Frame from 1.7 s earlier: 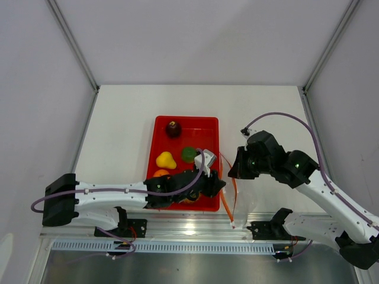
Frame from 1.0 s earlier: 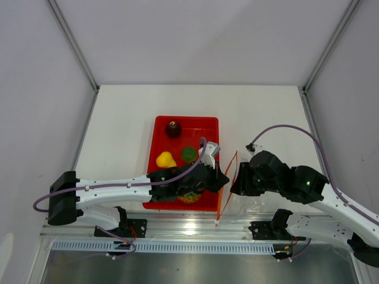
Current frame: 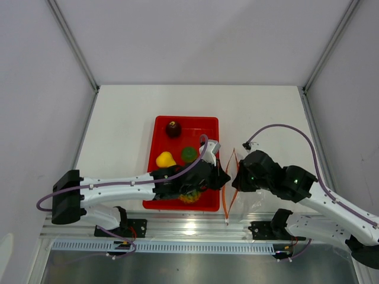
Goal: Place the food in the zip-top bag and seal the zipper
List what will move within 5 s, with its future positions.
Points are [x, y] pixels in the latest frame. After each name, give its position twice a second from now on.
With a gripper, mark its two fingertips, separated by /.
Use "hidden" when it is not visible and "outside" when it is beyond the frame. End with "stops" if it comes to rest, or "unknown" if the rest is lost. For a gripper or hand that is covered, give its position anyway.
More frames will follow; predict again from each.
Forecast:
clear zip-top bag with orange zipper: [245, 188] [250, 187] [256, 186] [259, 185] [268, 186] stops
robot's left gripper: [229, 177]/[229, 177] [222, 175]/[222, 175] [229, 180]/[229, 180] [227, 174]/[231, 176] [224, 164]/[235, 171] [190, 157]/[209, 165] [166, 173]/[187, 172] [171, 179]/[192, 176] [175, 178]/[196, 175] [178, 183]/[200, 184] [178, 180]/[198, 181]
robot's right gripper: [233, 183]/[233, 183] [264, 170]/[264, 170] [267, 168]/[267, 168] [265, 178]/[265, 178] [262, 181]/[262, 181] [261, 181]/[261, 181] stops

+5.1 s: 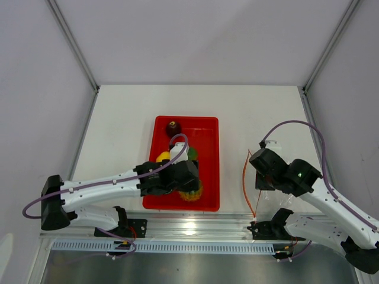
clear zip-top bag with orange zipper: [268, 186] [268, 186] [268, 188] [264, 189] [258, 189] [253, 189] [254, 189] [257, 186] [254, 185] [255, 182] [243, 177]
toy pineapple: [190, 189] [201, 179] [219, 173] [232, 179] [230, 179] [221, 178] [227, 182] [232, 183] [228, 176] [237, 177] [239, 183]
robot's left gripper: [179, 180]/[197, 180] [192, 176]/[193, 176] [202, 169]/[203, 170] [215, 177]/[216, 178] [211, 174]/[211, 174] [203, 179]/[204, 179] [209, 182]/[209, 182] [218, 184]/[218, 184] [212, 169]/[212, 169] [227, 176]/[227, 176] [224, 185]/[224, 185]
robot's right gripper: [259, 182]/[259, 182] [259, 183]/[259, 183] [258, 183]/[258, 183] [253, 185]/[253, 185] [247, 185]/[247, 185] [244, 182]/[244, 182] [243, 180]/[243, 180] [248, 177]/[248, 177] [246, 175]/[246, 175] [254, 174]/[254, 174] [247, 169]/[247, 169]

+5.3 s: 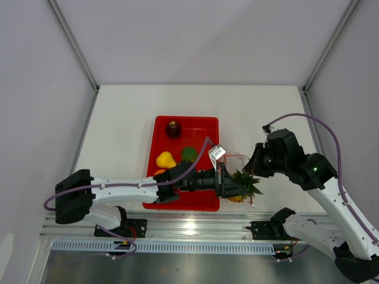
clear zip-top bag with orange zipper: [240, 176] [243, 177] [244, 176] [243, 178] [243, 183] [248, 179] [252, 178] [252, 180] [252, 180] [255, 178] [254, 183]
toy pineapple: [243, 186] [246, 189] [244, 187] [243, 187] [246, 191] [249, 186] [251, 182] [250, 183] [249, 182] [252, 182] [249, 188]
robot's left gripper: [248, 191]/[248, 191] [234, 200]/[234, 200] [244, 206]/[246, 208] [227, 194]/[236, 202] [216, 188]/[225, 194] [229, 179]/[231, 180] [244, 162]/[244, 162] [250, 168]/[250, 168] [242, 172]/[242, 172] [242, 171]/[242, 171] [244, 178]/[244, 178]
robot's right gripper: [244, 169]/[244, 169] [246, 169]/[246, 169] [249, 171]/[249, 171] [250, 175]/[250, 175] [252, 180]/[252, 180] [252, 180]/[252, 180] [268, 166]/[268, 166] [266, 165]/[266, 165] [264, 169]/[264, 169] [275, 165]/[275, 165] [274, 162]/[274, 162]

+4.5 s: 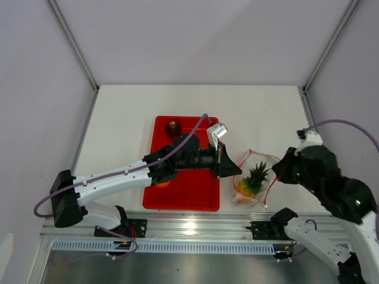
clear zip-top bag with orange zipper: [255, 179] [254, 183] [253, 185] [253, 175] [256, 181] [259, 186] [261, 186] [262, 184] [256, 185] [252, 189] [251, 193]
toy pineapple: [252, 183] [249, 189] [247, 192] [249, 178] [254, 182] [258, 187] [259, 187] [259, 189] [256, 192] [254, 197] [254, 202]
robot's left gripper: [242, 171]/[242, 171] [244, 178]/[244, 178] [248, 182]/[248, 182] [243, 175]/[243, 175] [239, 182]/[239, 182] [245, 180]/[245, 180] [248, 179]/[248, 179] [249, 178]/[249, 178] [250, 177]/[250, 177] [243, 180]/[243, 180] [243, 179]/[243, 179]
robot's right gripper: [273, 166]/[273, 166] [275, 161]/[275, 161] [265, 167]/[265, 167] [272, 158]/[272, 158] [275, 170]/[275, 170] [266, 167]/[276, 167] [269, 162]/[269, 162] [261, 180]/[261, 180] [253, 182]/[253, 182] [247, 177]/[247, 177] [245, 180]/[245, 180]

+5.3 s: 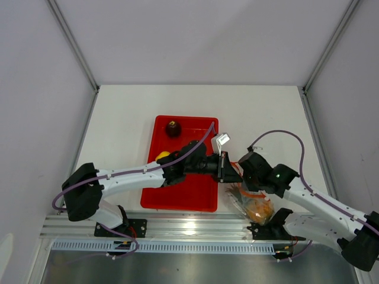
clear zip-top bag with orange zipper: [251, 196] [251, 194] [252, 192] [254, 191] [261, 182] [271, 170] [255, 176] [248, 180] [253, 173] [258, 164] [259, 165]
toy pineapple: [254, 205] [254, 205] [255, 205] [256, 206] [266, 195] [280, 178] [257, 187] [246, 191] [252, 181] [260, 170] [260, 171]
robot's left gripper: [242, 179]/[242, 179] [242, 179]/[242, 179] [242, 180]/[242, 180] [242, 180]/[242, 180] [241, 179]/[241, 179] [241, 178]/[241, 178] [238, 175]/[238, 175] [236, 178]/[236, 178] [234, 171]/[234, 171] [222, 162]/[233, 167] [181, 134]/[198, 133]
robot's right gripper: [243, 185]/[243, 185] [251, 161]/[260, 162] [254, 176]/[262, 177] [261, 188]/[261, 188] [267, 161]/[267, 161] [275, 154]/[275, 154] [266, 176]/[266, 176] [259, 164]/[266, 164] [267, 159]/[267, 159] stops

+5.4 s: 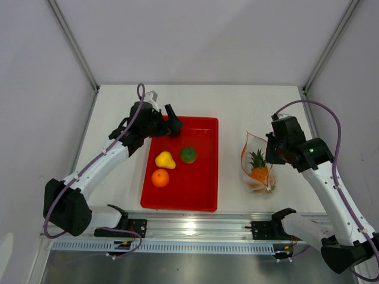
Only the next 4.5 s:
clear zip-top bag with orange zipper: [259, 165] [258, 164] [258, 163] [257, 164] [255, 165] [254, 166] [254, 166] [254, 166] stops
dark purple round fruit: [173, 129] [173, 129] [173, 129] [173, 129] [173, 129] [173, 129] [173, 129] [179, 127] [179, 137] [181, 154]
robot's left gripper: [165, 129]/[182, 124] [155, 120]/[172, 113] [156, 115]/[172, 107] [166, 127]/[181, 120] [165, 132]/[180, 123] [165, 134]/[180, 126] [168, 133]/[180, 127] [170, 130]/[183, 124] [173, 135]/[187, 134] [183, 157]/[194, 160]
robot's right gripper: [268, 157]/[268, 157] [266, 155]/[266, 155] [264, 153]/[264, 153] [260, 156]/[260, 156] [258, 157]/[258, 157] [258, 157]/[258, 157] [258, 157]/[258, 157] [258, 157]/[258, 157] [256, 158]/[256, 158] [253, 159]/[253, 159]

